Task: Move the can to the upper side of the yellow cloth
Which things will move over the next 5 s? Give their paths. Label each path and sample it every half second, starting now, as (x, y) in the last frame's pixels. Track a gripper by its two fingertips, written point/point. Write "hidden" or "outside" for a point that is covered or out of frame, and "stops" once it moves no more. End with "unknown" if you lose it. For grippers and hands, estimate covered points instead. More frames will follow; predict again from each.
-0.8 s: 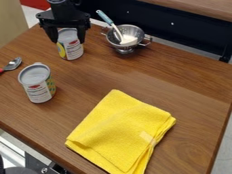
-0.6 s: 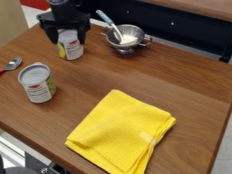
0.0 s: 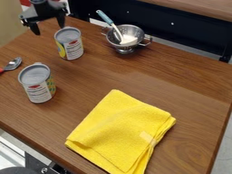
can with yellow and blue label: (69, 44) (69, 44) (71, 45) (76, 48) (81, 52) (88, 55) (99, 60) (106, 62) (122, 66) (140, 69) (154, 74)
black robot gripper: (38, 35)/(62, 28) (40, 29)/(60, 20) (45, 29)/(61, 19) (54, 39)/(69, 28) (62, 48)/(77, 37) (71, 57)/(85, 45) (80, 63)/(92, 50) (88, 64)/(98, 51) (104, 67)/(112, 53) (122, 70)/(130, 55) (136, 76)/(145, 61)

